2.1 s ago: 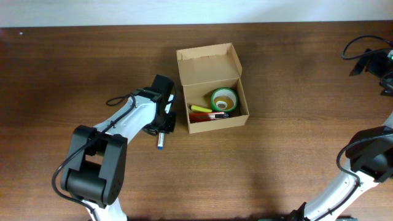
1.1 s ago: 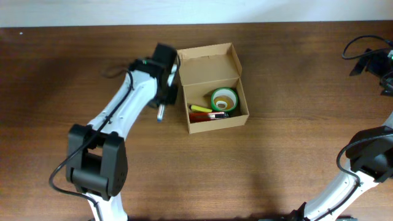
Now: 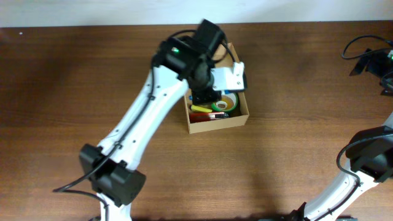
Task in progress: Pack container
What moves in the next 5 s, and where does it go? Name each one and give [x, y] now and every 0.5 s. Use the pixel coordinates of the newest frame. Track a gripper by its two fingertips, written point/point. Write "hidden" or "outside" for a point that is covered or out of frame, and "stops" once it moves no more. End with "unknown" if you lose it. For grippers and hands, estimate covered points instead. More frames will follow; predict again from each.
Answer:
blue and white marker: [212, 95] [215, 101] [216, 109] [217, 116] [215, 119] [213, 121] stops
robot's left gripper: [217, 93]/[217, 95] [218, 94]/[218, 95] [213, 110]/[213, 111] [220, 116]/[220, 118] [218, 111]/[221, 122] [214, 106]/[218, 118] [214, 96]/[218, 105] [208, 64]/[208, 64] [109, 31]/[109, 31] [109, 40]/[109, 40] [108, 51]/[108, 51]
robot's right gripper: [352, 74]/[381, 92] [352, 74]/[381, 92] [351, 74]/[381, 92] [352, 74]/[381, 92] [352, 74]/[381, 92] [352, 74]/[381, 92] [352, 74]/[381, 92] [351, 74]/[381, 92] [354, 59]/[363, 67] [288, 64]/[288, 64] [248, 93]/[248, 93]

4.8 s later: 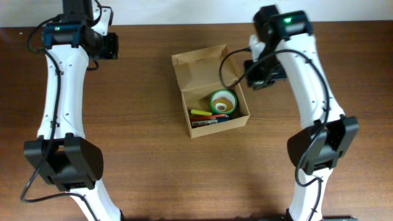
blue and white marker: [211, 122] [211, 122] [211, 122] [211, 122] [209, 120] [206, 115] stops
robot's left gripper: [110, 50]/[110, 50] [110, 53]/[110, 53] [109, 53]/[109, 53] [109, 53]/[109, 53] [109, 53]/[109, 53] [115, 53]/[115, 53] [129, 49]/[129, 49] [155, 65]/[155, 65] [160, 71]/[160, 71] [163, 58]/[163, 58] [174, 59]/[174, 59]
robot's right gripper: [254, 88]/[254, 88] [272, 102]/[272, 102] [254, 138]/[254, 138] [222, 143]/[222, 143] [209, 132]/[209, 132] [207, 130]/[207, 130] [219, 80]/[219, 80] [290, 67]/[290, 67] [269, 75]/[269, 75] [263, 49]/[263, 49] [255, 54]/[255, 54]

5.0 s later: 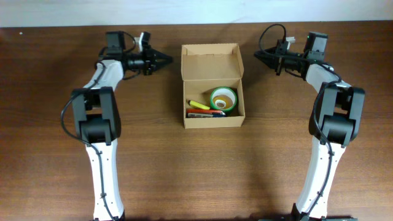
blue and white marker: [206, 115] [206, 115] [206, 115] [206, 115] [206, 115] [206, 116] [210, 120] [214, 126] stops
cardboard box with hinged lid: [213, 86] [213, 86] [213, 86] [213, 83] [213, 81] [214, 82] [215, 85] [218, 90] [219, 97] stops
green tape roll: [223, 99] [223, 99] [223, 99] [223, 99] [223, 99] [224, 100] [226, 103] [229, 108] stops
yellow highlighter: [200, 105] [200, 105] [200, 105] [200, 105] [200, 105] [200, 105] [202, 110] [206, 116] stops
red utility knife: [206, 112] [206, 112] [206, 112] [206, 112] [206, 112] [206, 112] [209, 116] [213, 122] stops
robot's left gripper: [174, 59]/[174, 59] [179, 59]/[179, 59] [190, 62]/[190, 62] [192, 58]/[192, 58] [193, 36]/[193, 36] [198, 28]/[198, 28] [196, 39]/[196, 39] [196, 40]/[196, 40] [194, 41]/[194, 41] [180, 45]/[180, 45] [179, 67]/[179, 67]
robot's right gripper: [255, 54]/[255, 54] [243, 60]/[243, 60] [239, 61]/[239, 61] [239, 58]/[239, 58] [241, 42]/[241, 42] [240, 31]/[240, 31] [238, 26]/[238, 26] [236, 38]/[236, 38] [236, 36]/[236, 36] [242, 57]/[242, 57] [250, 69]/[250, 69]

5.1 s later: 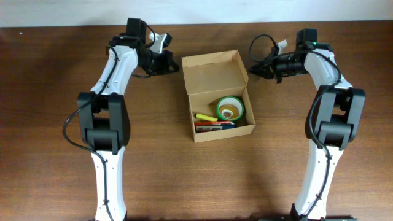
cardboard box with hinged lid: [219, 96] [220, 94] [221, 91] [221, 97] [223, 108] [223, 114] stops
robot's left gripper: [181, 69]/[181, 69] [190, 76]/[190, 76] [195, 65]/[195, 65] [196, 58]/[196, 58] [220, 77]/[220, 77] [227, 97]/[227, 97] [216, 98]/[216, 98] [191, 123]/[191, 123] [189, 117]/[189, 117] [192, 119]/[192, 119] [190, 110]/[190, 110]
robot's right gripper: [250, 70]/[250, 70] [242, 72]/[242, 72] [241, 70]/[241, 70] [247, 52]/[247, 52] [251, 58]/[251, 58] [270, 44]/[270, 44] [289, 66]/[289, 66] [268, 105]/[268, 105] [258, 123]/[258, 123] [256, 123]/[256, 123] [255, 110]/[255, 110]

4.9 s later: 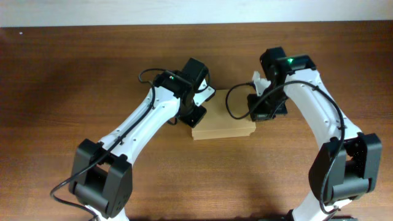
robot's left gripper: [192, 117]/[192, 117] [141, 49]/[155, 54] [74, 48]/[108, 49] [74, 48]/[108, 49] [74, 48]/[108, 49] [74, 48]/[109, 49] [74, 48]/[109, 49] [74, 48]/[109, 49] [74, 48]/[109, 49] [74, 48]/[109, 49] [71, 42]/[109, 44]
robot's right gripper: [254, 119]/[254, 119] [300, 64]/[300, 64] [307, 62]/[338, 72] [307, 62]/[338, 72] [310, 29]/[346, 33] [293, 101]/[331, 98] [286, 130]/[321, 128] [282, 133]/[315, 133] [280, 134]/[312, 135] stops

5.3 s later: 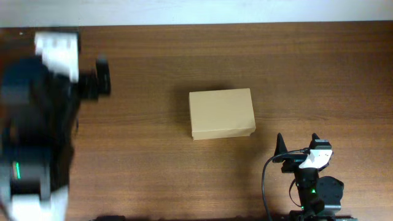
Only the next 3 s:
robot's left gripper: [56, 60]/[103, 62] [96, 134]/[132, 138] [104, 139]/[138, 144] [111, 147]/[143, 152] [108, 144]/[141, 149] stops

